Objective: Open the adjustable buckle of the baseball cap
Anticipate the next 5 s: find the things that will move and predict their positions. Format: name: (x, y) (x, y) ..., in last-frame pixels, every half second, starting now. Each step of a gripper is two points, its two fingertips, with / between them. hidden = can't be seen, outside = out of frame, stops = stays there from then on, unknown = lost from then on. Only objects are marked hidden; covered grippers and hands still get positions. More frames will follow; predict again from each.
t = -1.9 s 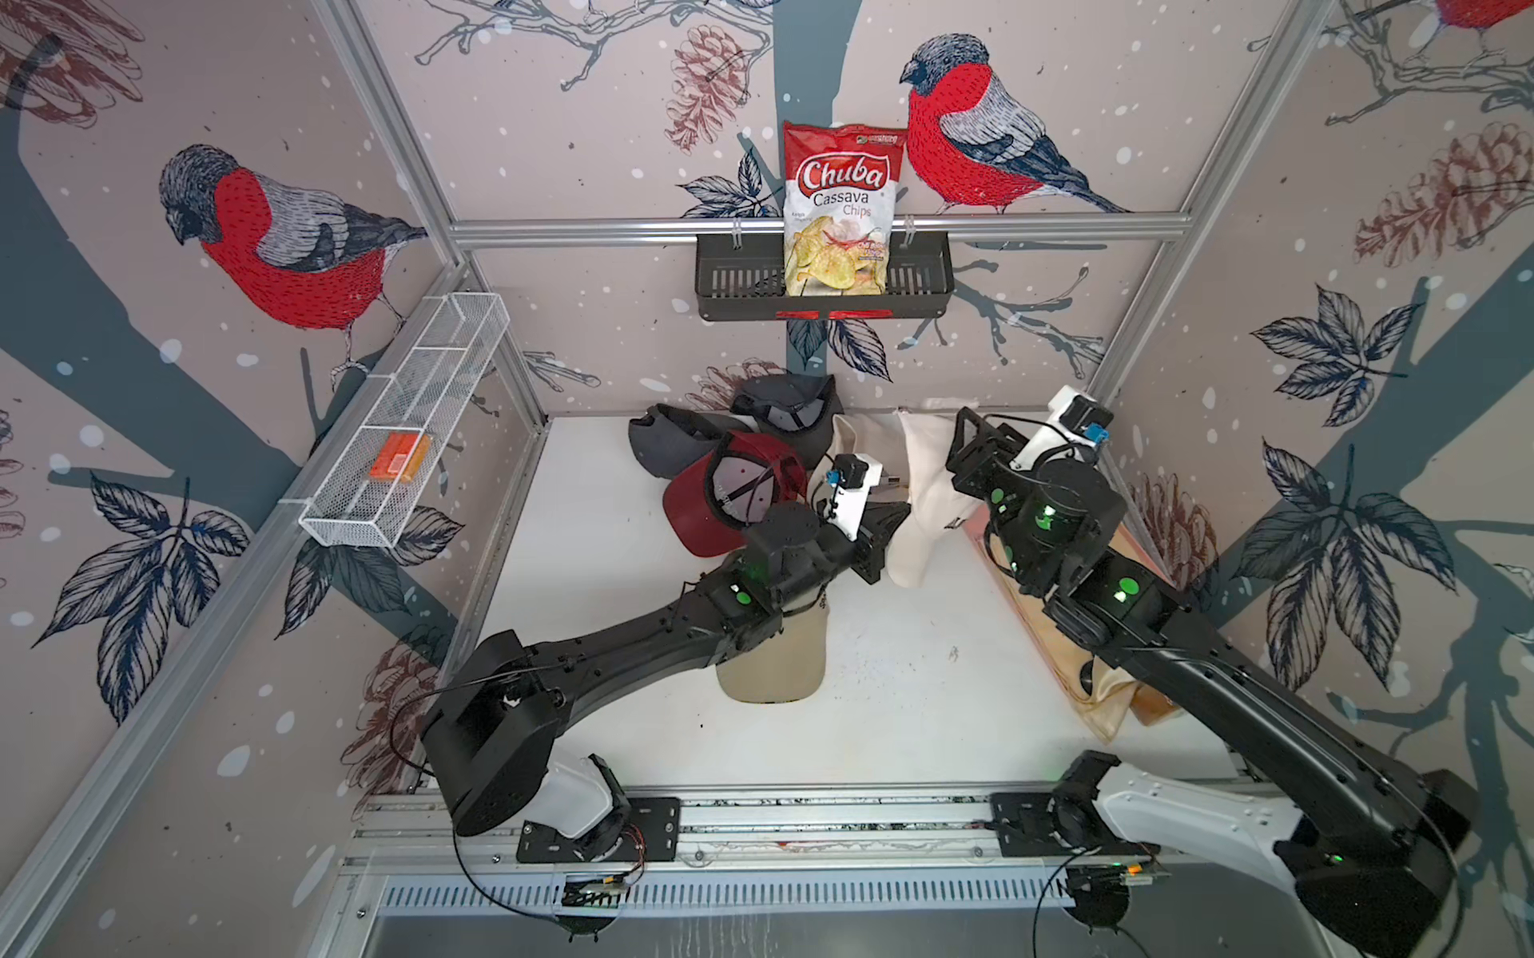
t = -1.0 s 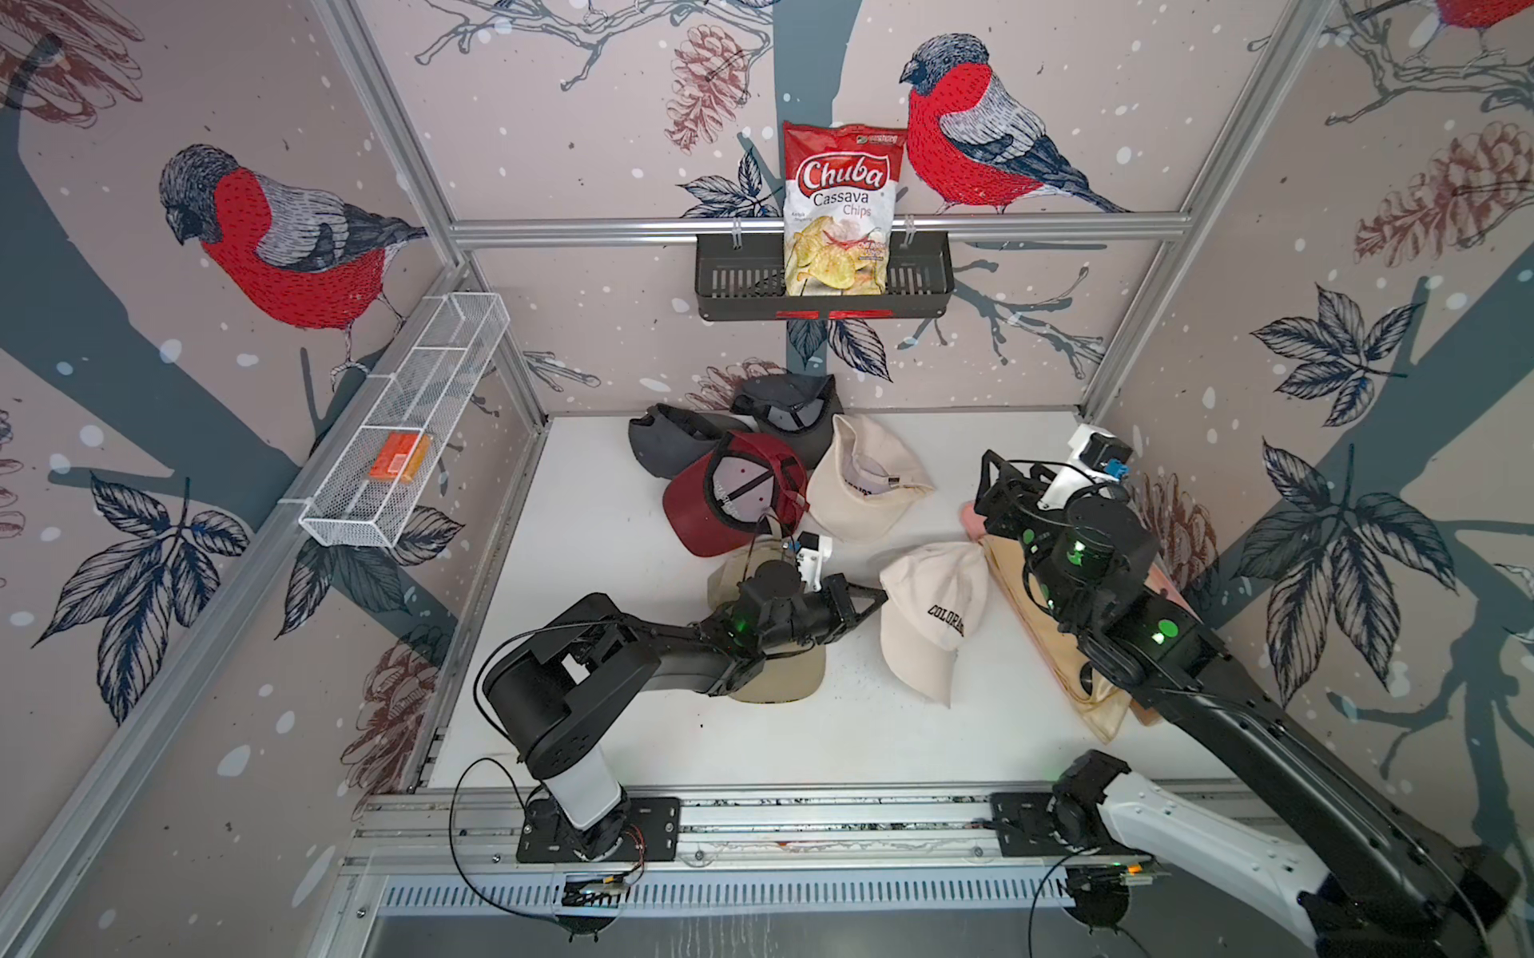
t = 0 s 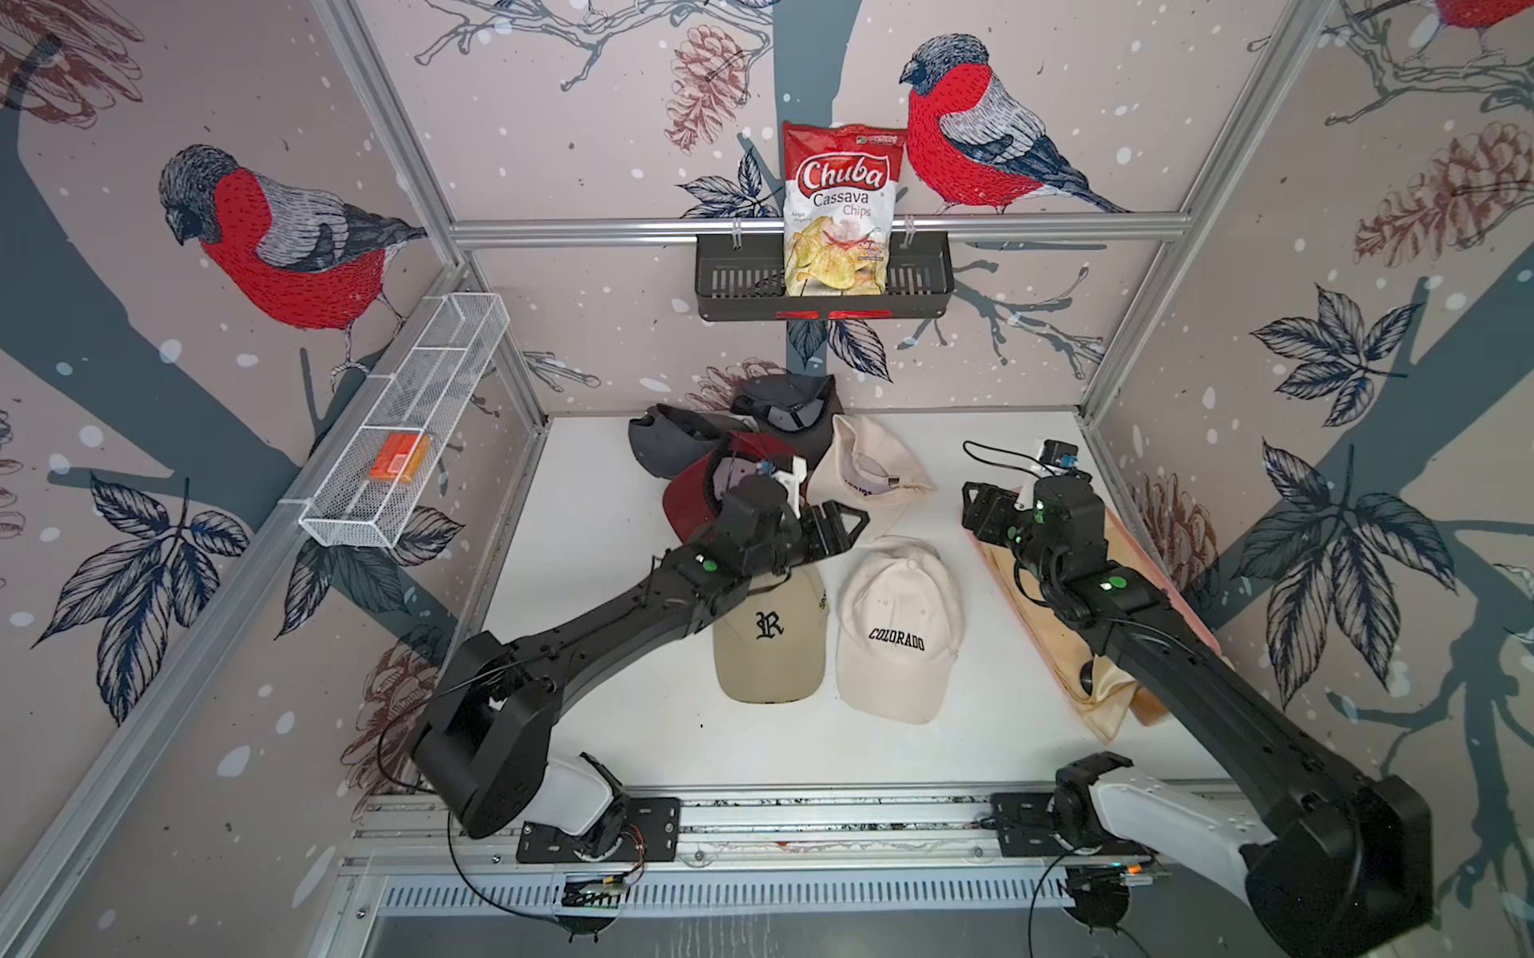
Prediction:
cream Colorado cap: (868, 477) (868, 477) (868, 477) (869, 471) (885, 461) (890, 481) (891, 501) (889, 513) (883, 519) (872, 532) (893, 526)
robot's left gripper: (834, 529)/(865, 517) (824, 428)/(855, 434) (827, 444)/(841, 447) (845, 438)/(847, 438) (867, 421)/(869, 422) (869, 446)/(871, 447) (879, 468)/(880, 470) (881, 477)/(882, 479) (855, 486)/(856, 487) (842, 486)/(852, 496) (835, 454)/(862, 481)
robot's right gripper: (967, 486)/(1008, 497) (968, 484)/(1008, 494) (955, 488)/(993, 498) (951, 490)/(986, 498) (951, 484)/(994, 474) (907, 502)/(946, 474) (888, 496)/(925, 468) (898, 491)/(913, 479) (911, 485)/(916, 481) (914, 467)/(916, 466) (896, 462)/(897, 462)

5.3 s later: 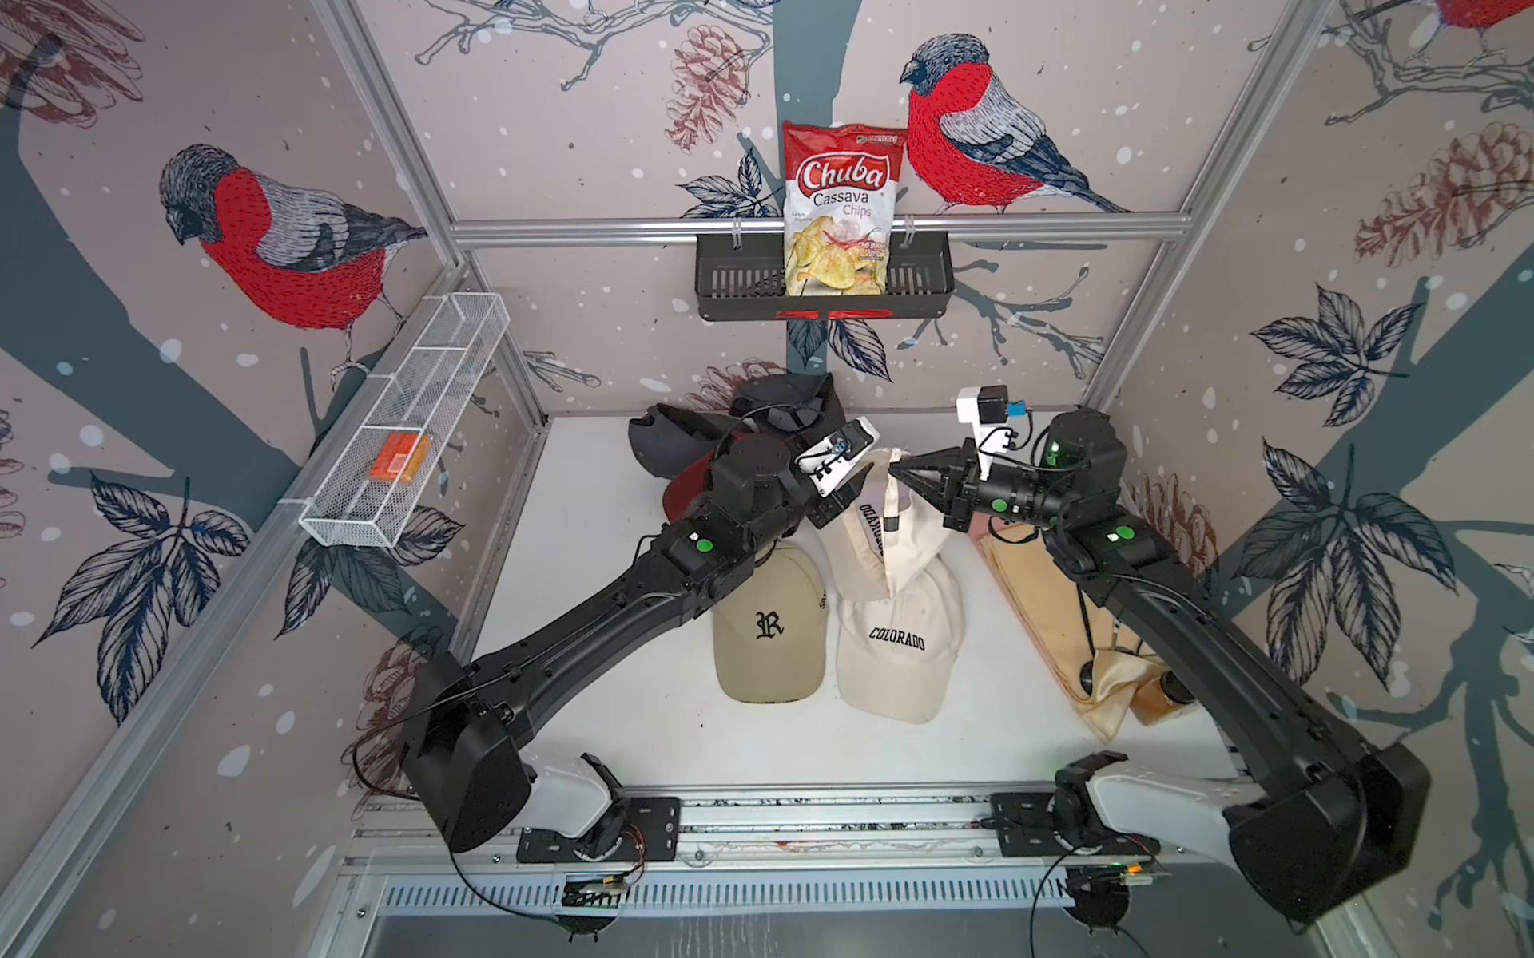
cream Colorado cap: (880, 525) (880, 529) (880, 500) (877, 475) (872, 457) (877, 462) (894, 489) (907, 515) (910, 524) stops
robot's left gripper: (844, 433)/(870, 464) (878, 456)/(878, 457) (876, 439)/(876, 440) (866, 391)/(867, 391) (862, 391)/(863, 391) (858, 390)/(858, 390) (854, 420)/(855, 420) (846, 447)/(874, 467) (897, 432)/(921, 456) (956, 457)/(972, 477) (955, 474)/(964, 485)
robot's right gripper: (890, 467)/(891, 466) (879, 480)/(880, 479) (893, 486)/(916, 459) (880, 531)/(917, 498) (864, 498)/(909, 476) (916, 479)/(939, 473) (952, 476)/(954, 475) (965, 466)/(967, 466) (962, 474)/(964, 473) stops

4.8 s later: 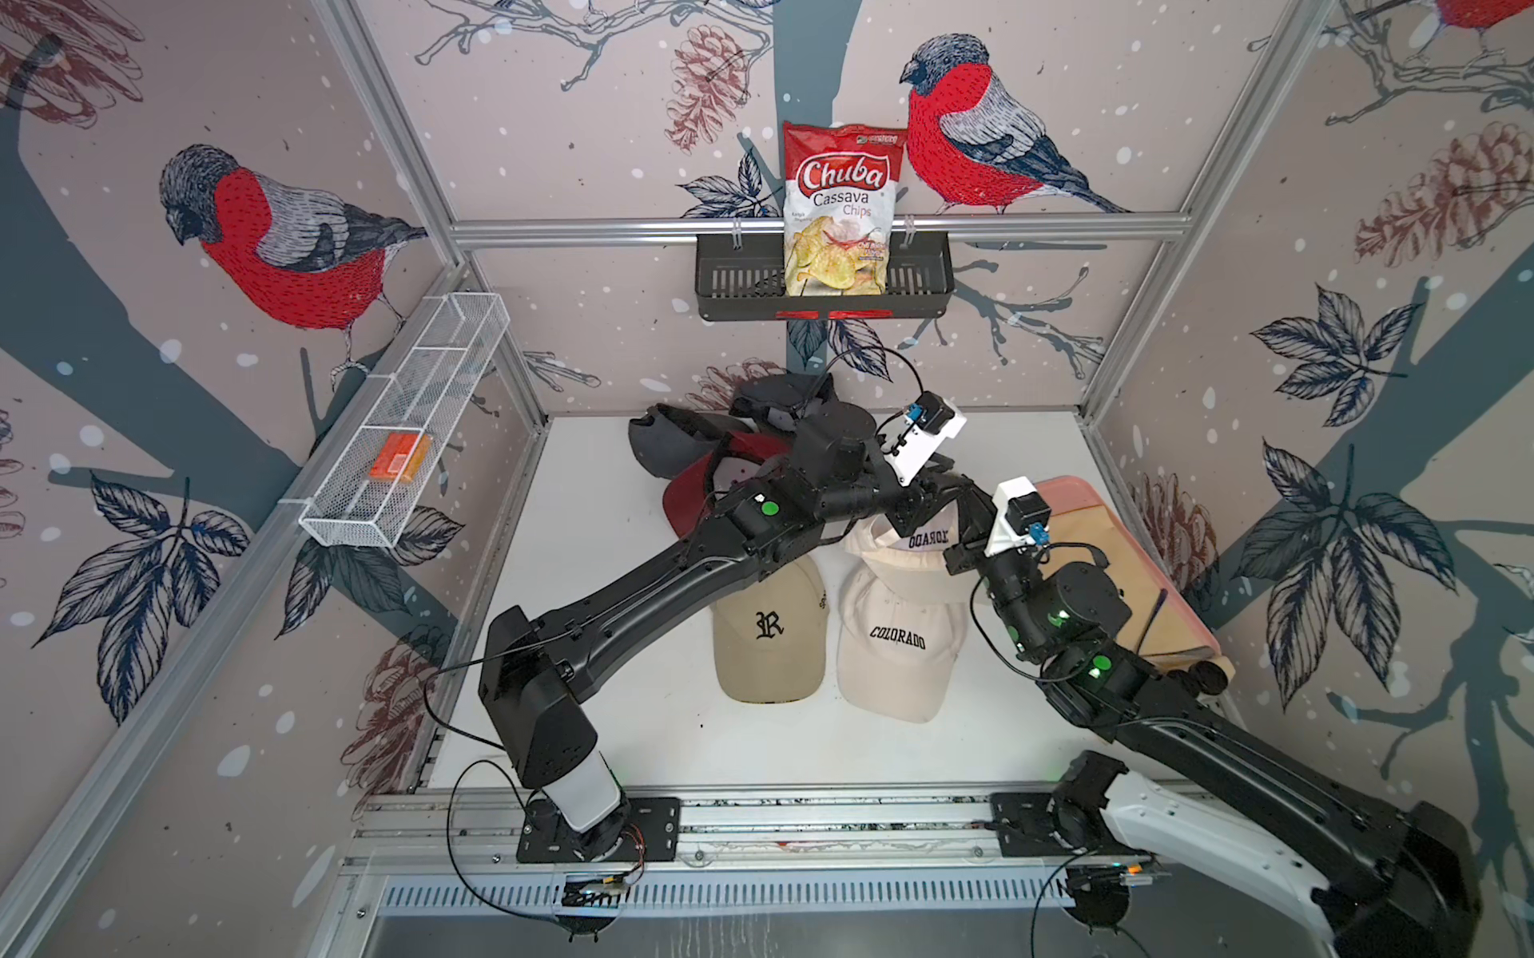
cream Colorado cap: (913, 529) (915, 529) (918, 529) (920, 527) (923, 527) (923, 528) (923, 529) (920, 535) (911, 549) (901, 565) (903, 562)
robot's left gripper: (954, 465)/(970, 485) (955, 477)/(956, 478) (921, 465)/(921, 466) (890, 451)/(912, 472) (884, 490)/(903, 511) (913, 491)/(933, 516) (930, 501)/(938, 512) (935, 507)/(936, 509) stops

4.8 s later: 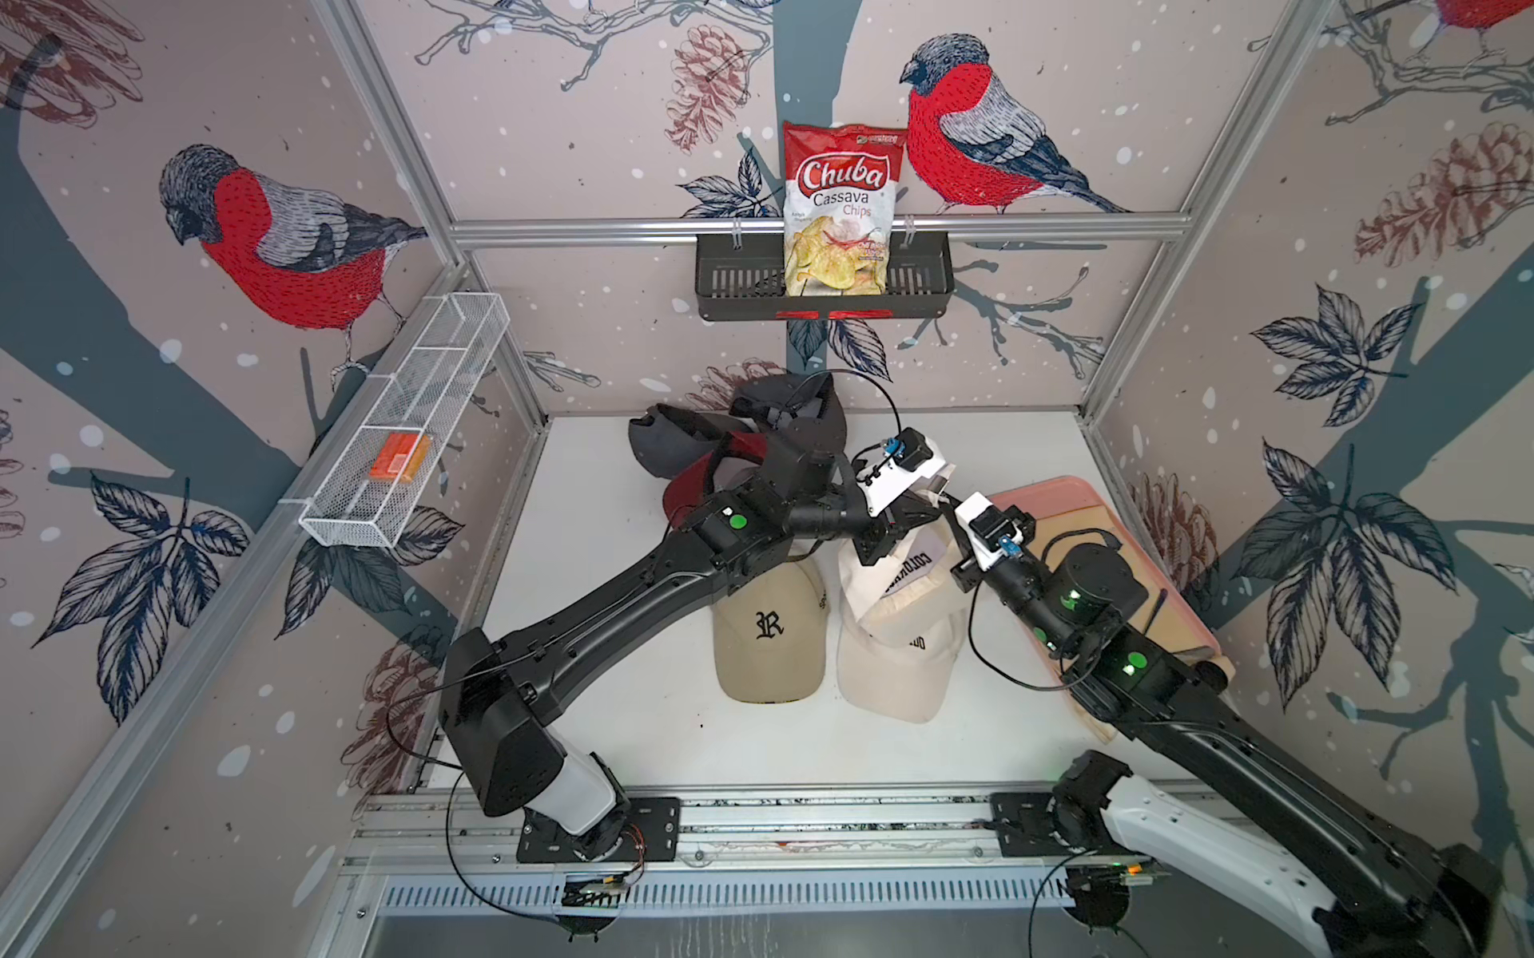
cream Colorado cap: (901, 565) (906, 558) (914, 533) (915, 494) (911, 461) (912, 459) (941, 454) (980, 450) (977, 443) (959, 456) (935, 470)
robot's left gripper: (937, 512)/(938, 512) (937, 521)/(937, 522) (916, 476)/(933, 499) (846, 461)/(883, 482) (888, 523)/(922, 551) (937, 517)/(978, 547) (942, 508)/(962, 518) (932, 506)/(933, 506) (927, 467)/(928, 467) (921, 460)/(921, 461) (898, 470)/(899, 470)
robot's right gripper: (937, 496)/(939, 494) (947, 485)/(949, 484) (961, 469)/(963, 469) (967, 441)/(969, 441) (968, 406)/(970, 407) (966, 410)/(968, 411) (968, 413)/(970, 413) (972, 406)/(973, 406) (970, 394)/(1010, 409) (967, 416)/(1018, 427) (967, 426)/(1017, 436)

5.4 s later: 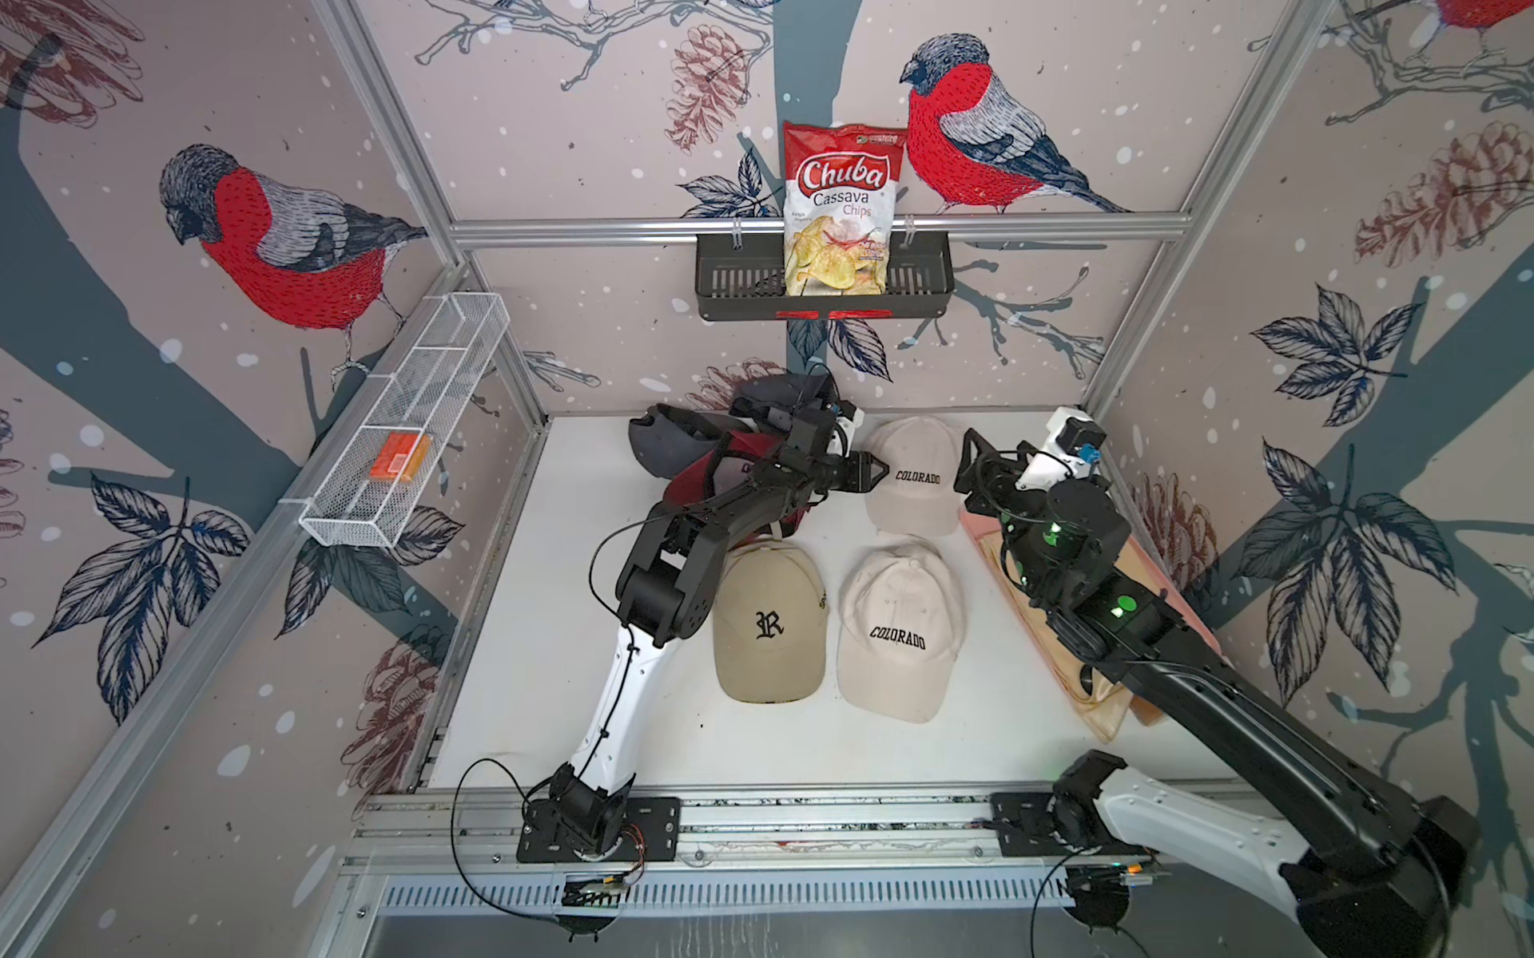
dark red cap: (736, 493) (736, 493) (736, 493) (737, 493) (738, 493) (738, 493) (739, 493) (740, 493) (742, 492) (749, 475) (756, 444)
robot's left gripper: (871, 468)/(888, 469) (836, 414)/(862, 423) (741, 436)/(762, 446) (721, 442)/(745, 459) (744, 440)/(762, 456) (760, 436)/(761, 436) (749, 419)/(766, 433) (737, 428)/(760, 459) (759, 422)/(765, 431) (762, 417)/(763, 418) (743, 374)/(744, 374)
robot's right gripper: (969, 432)/(1019, 444) (960, 436)/(1011, 444) (936, 438)/(988, 441) (925, 438)/(978, 440) (920, 442)/(972, 443) (923, 452)/(973, 453) (924, 461)/(972, 461) (921, 469)/(970, 469) (918, 465)/(965, 465) (917, 464)/(963, 465) (888, 479)/(937, 468)

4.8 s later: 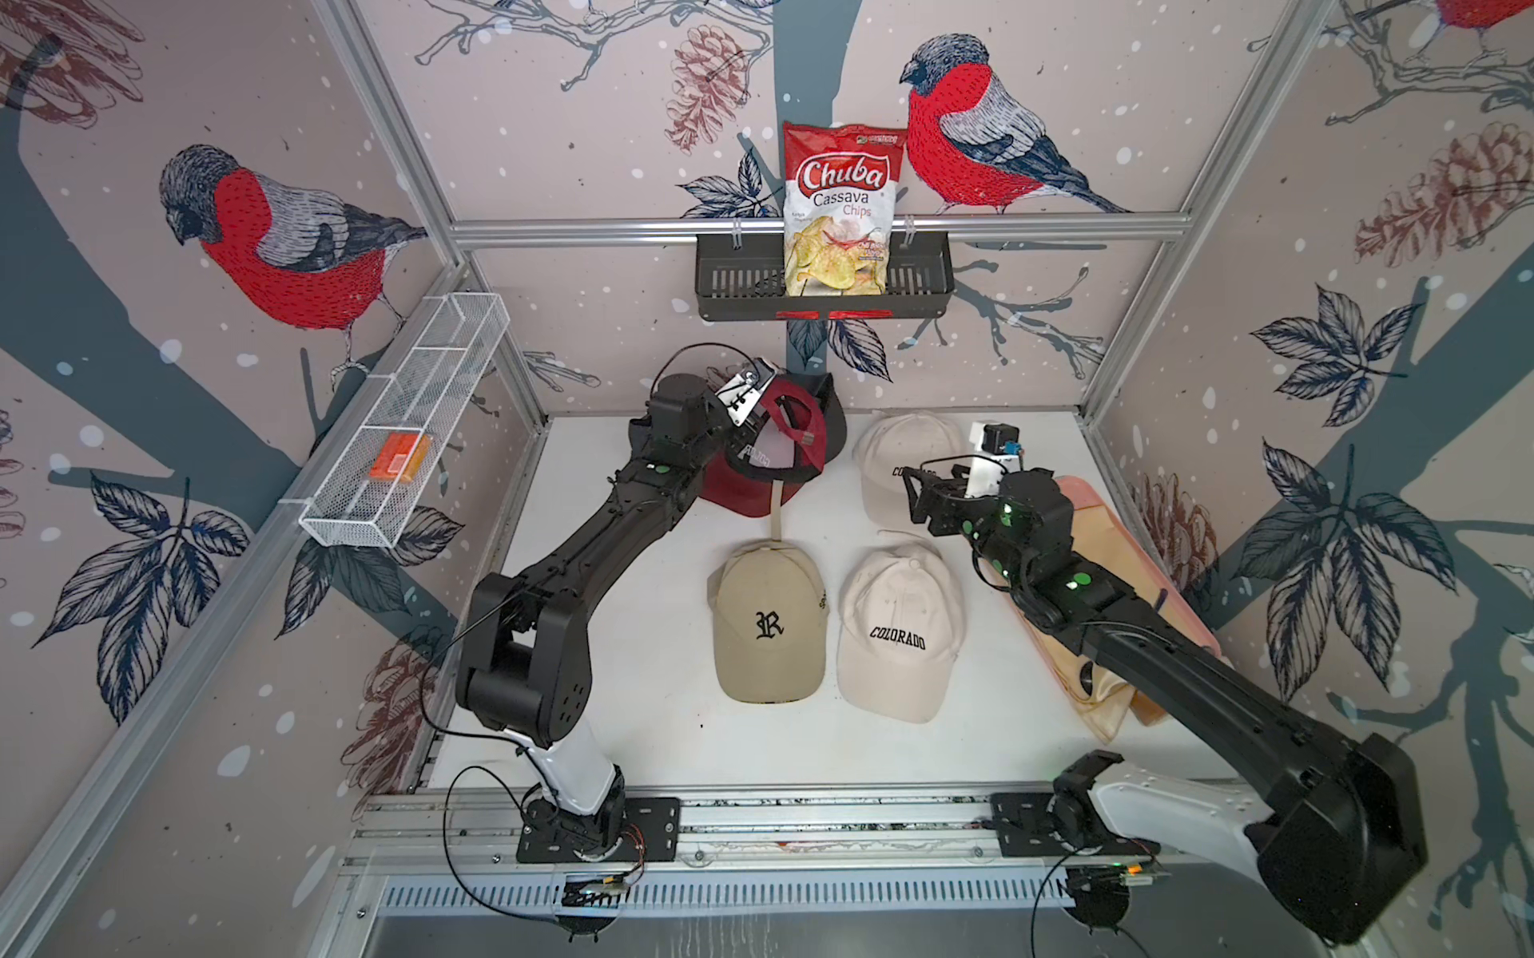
dark red cap: (757, 450) (770, 444) (798, 451) (802, 453) (820, 458) (856, 473) (878, 480) stops
robot's left gripper: (752, 389)/(753, 389) (753, 364)/(753, 365) (771, 375)/(772, 375) (772, 381)/(773, 381) (777, 394)/(777, 395) (799, 440)/(806, 443) (809, 465)/(830, 477) (814, 463)/(837, 479) (858, 395)/(878, 409) (885, 397)/(902, 410) (891, 409)/(892, 410)
robot's right gripper: (906, 471)/(952, 468) (848, 490)/(900, 459) (823, 487)/(880, 451) (850, 463)/(891, 446) (885, 451)/(890, 449) (906, 436)/(908, 435) stops

